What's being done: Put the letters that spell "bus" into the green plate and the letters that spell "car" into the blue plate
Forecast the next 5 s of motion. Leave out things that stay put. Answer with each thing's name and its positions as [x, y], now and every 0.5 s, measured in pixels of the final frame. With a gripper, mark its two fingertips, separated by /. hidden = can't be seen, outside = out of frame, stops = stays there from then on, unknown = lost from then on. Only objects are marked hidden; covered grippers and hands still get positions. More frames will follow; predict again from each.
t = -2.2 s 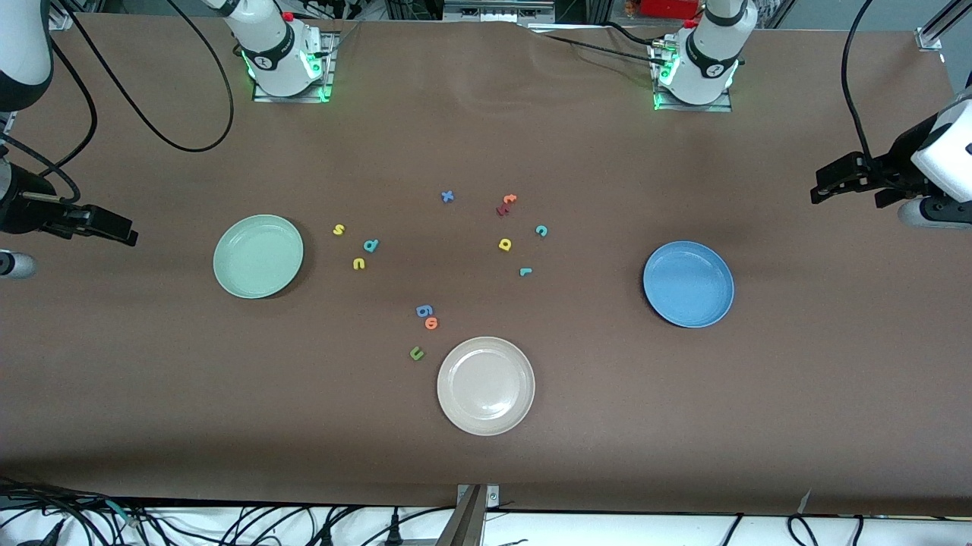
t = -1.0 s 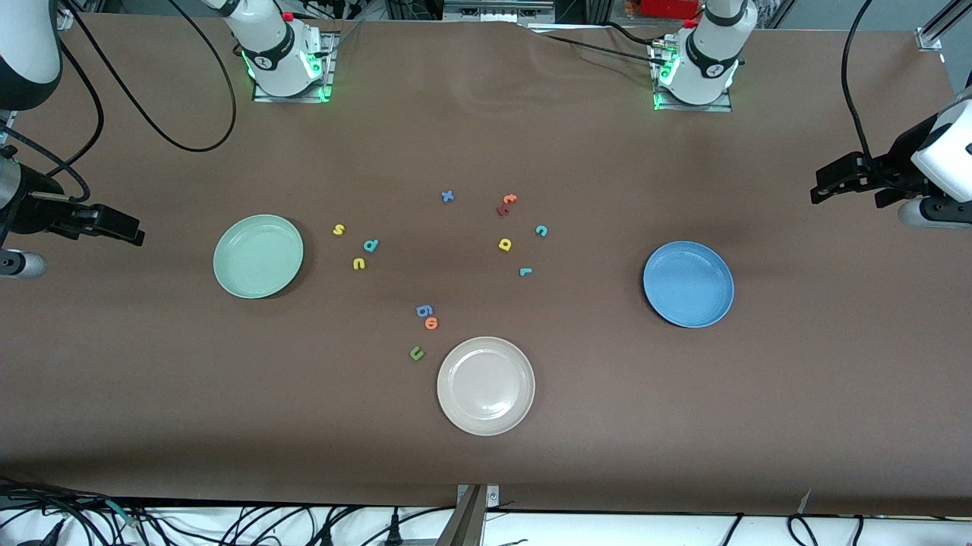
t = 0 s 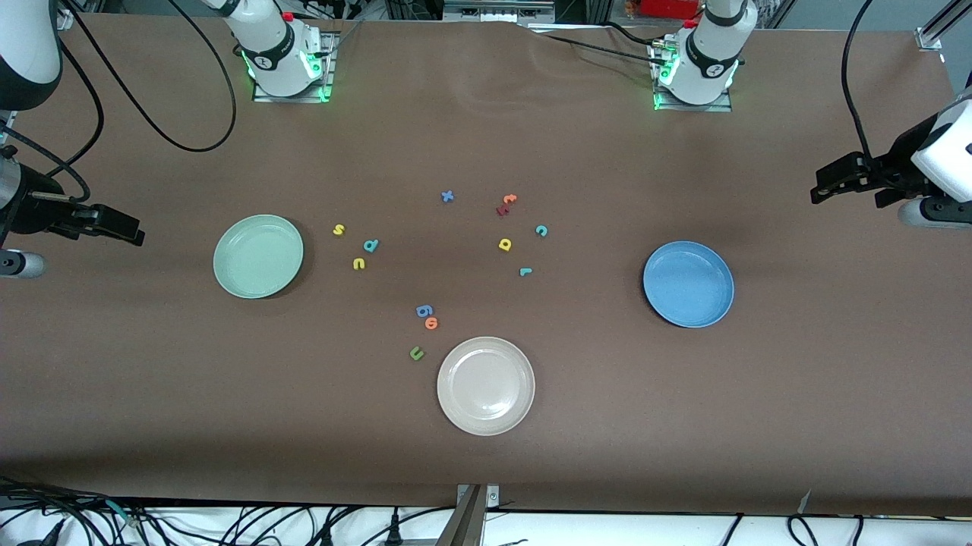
robot's right gripper: [83, 234]/[140, 240] [83, 234]/[140, 240] [83, 234]/[140, 240] [83, 234]/[140, 240] [83, 234]/[140, 240] [83, 234]/[140, 240] [83, 234]/[140, 240] [83, 234]/[140, 240] [83, 234]/[141, 240] [121, 236]/[176, 244] [206, 235]/[257, 253]

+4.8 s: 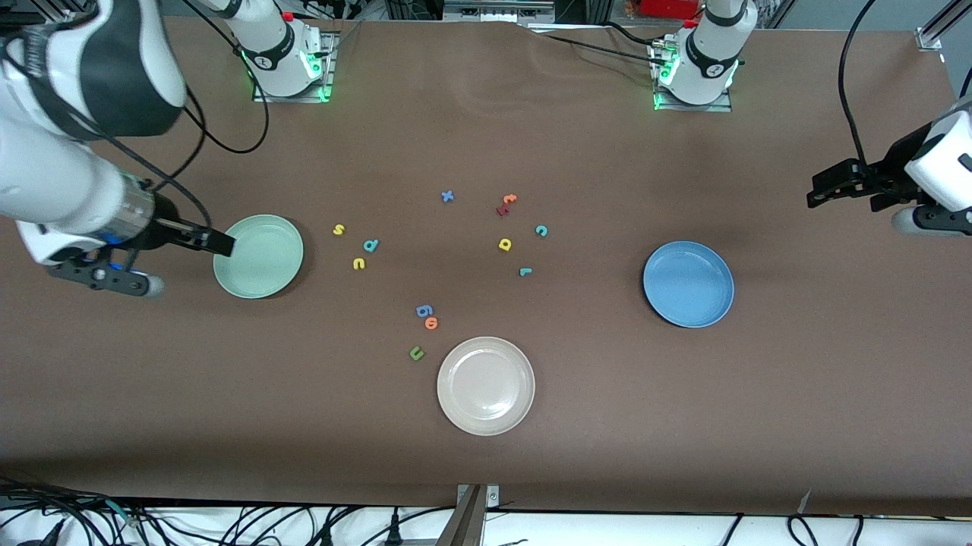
robot's left gripper: [810, 201]/[869, 204] [768, 203]/[823, 210] [675, 237]/[724, 250] [590, 248]/[633, 268] [575, 244]/[616, 265] [589, 256]/[630, 276] [553, 258]/[592, 277] [533, 232]/[569, 248] [529, 222]/[565, 234] stops
robot's right gripper: [176, 236]/[229, 250] [257, 236]/[301, 259] [319, 233]/[354, 257] [342, 228]/[372, 249] [352, 228]/[380, 247] [358, 234]/[380, 248] [364, 238]/[376, 246] [366, 240]/[375, 245] [357, 239]/[366, 245] [280, 243]/[292, 248] [231, 244]/[242, 247]

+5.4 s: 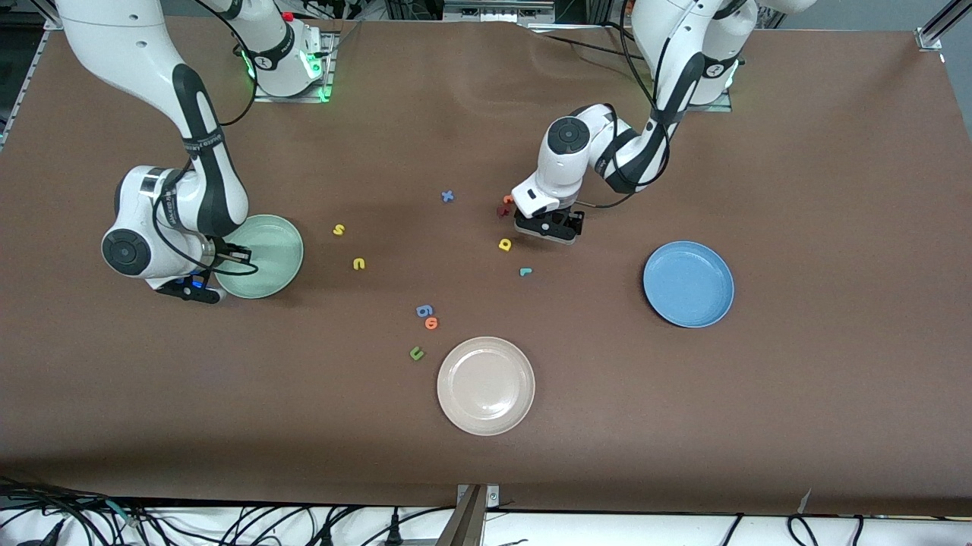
robot's right gripper: [233, 248]/[244, 251] [231, 248]/[243, 251] [210, 248]/[248, 255] [241, 234]/[281, 249] [299, 228]/[335, 245] [319, 224]/[352, 241] [322, 221]/[353, 238] stops

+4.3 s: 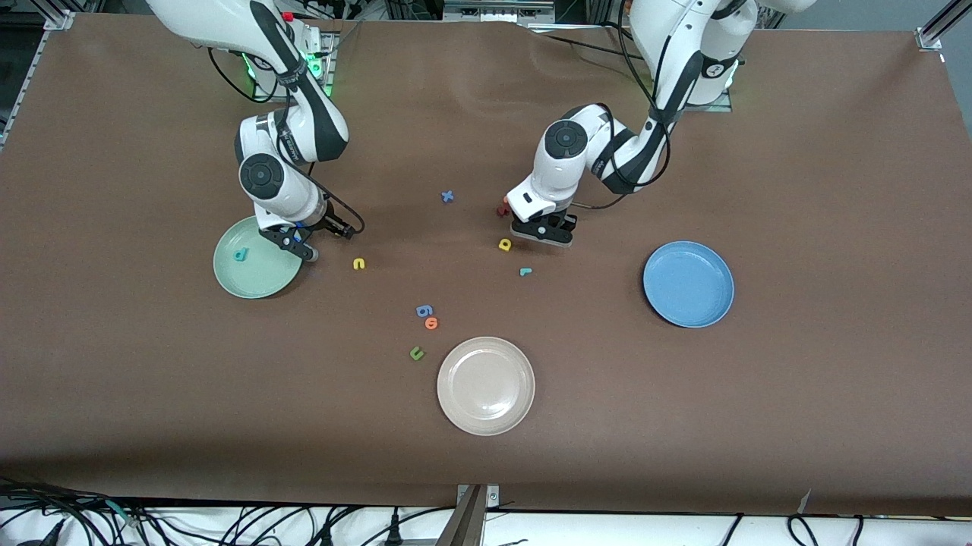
robot's left gripper: [529, 232]/[547, 236] [531, 231]/[547, 235] [533, 231]/[546, 234] [535, 231]/[546, 234] [597, 252]/[608, 255] [653, 262]/[665, 266] [671, 273]/[688, 278] [651, 280]/[692, 292] [564, 269]/[605, 267] [528, 271]/[564, 258] [505, 271]/[540, 258]
robot's right gripper: [325, 221]/[347, 233] [325, 222]/[347, 234] [328, 223]/[349, 235] [337, 228]/[344, 232] [329, 225]/[337, 230] [258, 228]/[266, 232] [251, 228]/[259, 232] [246, 227]/[259, 232] [231, 229]/[268, 242] [278, 237]/[317, 246] [325, 251]/[365, 251]

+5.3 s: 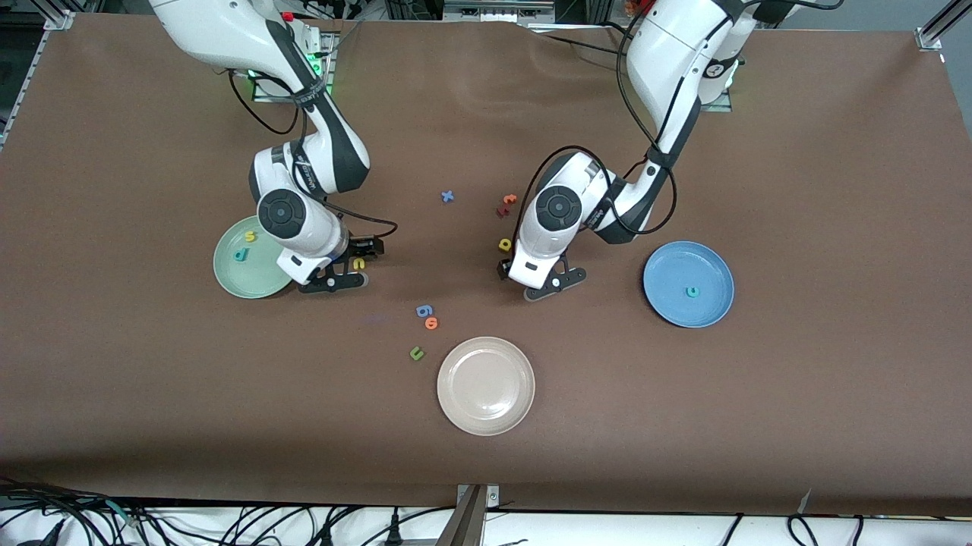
yellow letter u: [358, 264] [358, 264] [358, 264] [358, 264] hidden hidden hidden hidden hidden [264, 252] [264, 252]
robot's left gripper: [509, 274]/[541, 261] [512, 274]/[540, 263] [514, 273]/[536, 265] [518, 272]/[532, 266] [519, 272]/[532, 267] [520, 274]/[531, 269] [543, 282]/[555, 279] [623, 286]/[637, 287] [681, 298]/[695, 301] [683, 290]/[696, 293] [683, 277]/[705, 281]
robot's right gripper: [336, 259]/[374, 254] [340, 265]/[377, 258] [348, 267]/[371, 262] [353, 266]/[367, 263] [354, 266]/[364, 264] [302, 260]/[314, 260] [263, 248]/[274, 250] [266, 249]/[276, 251] [242, 250]/[276, 256] [197, 244]/[241, 253] [152, 234]/[201, 245]

